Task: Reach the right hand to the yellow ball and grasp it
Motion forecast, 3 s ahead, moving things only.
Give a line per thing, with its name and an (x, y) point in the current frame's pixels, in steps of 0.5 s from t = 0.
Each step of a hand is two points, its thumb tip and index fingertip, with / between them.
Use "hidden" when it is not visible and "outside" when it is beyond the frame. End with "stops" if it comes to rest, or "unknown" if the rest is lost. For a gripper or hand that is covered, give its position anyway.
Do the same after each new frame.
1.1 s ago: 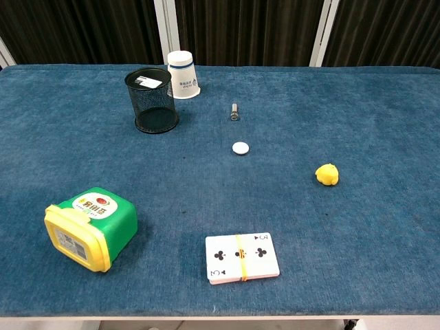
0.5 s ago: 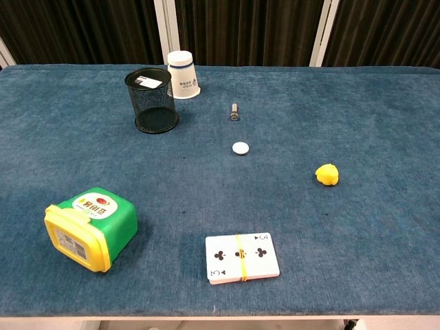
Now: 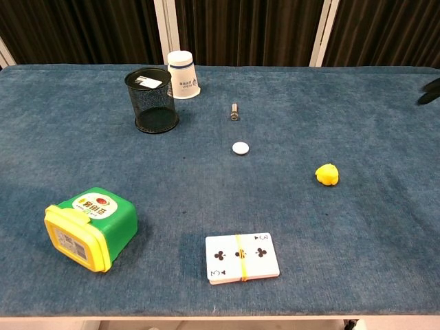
small yellow toy ball: (327, 175) (327, 175) (327, 175) (327, 175) (328, 173) (335, 149) (360, 86)
five-fingered robot hand: (439, 143)/(419, 102) (376, 168)/(345, 128) (349, 180)/(322, 147) (343, 187)/(322, 159) (338, 187)/(324, 164) (340, 161)/(331, 140) (363, 102)/(355, 74)

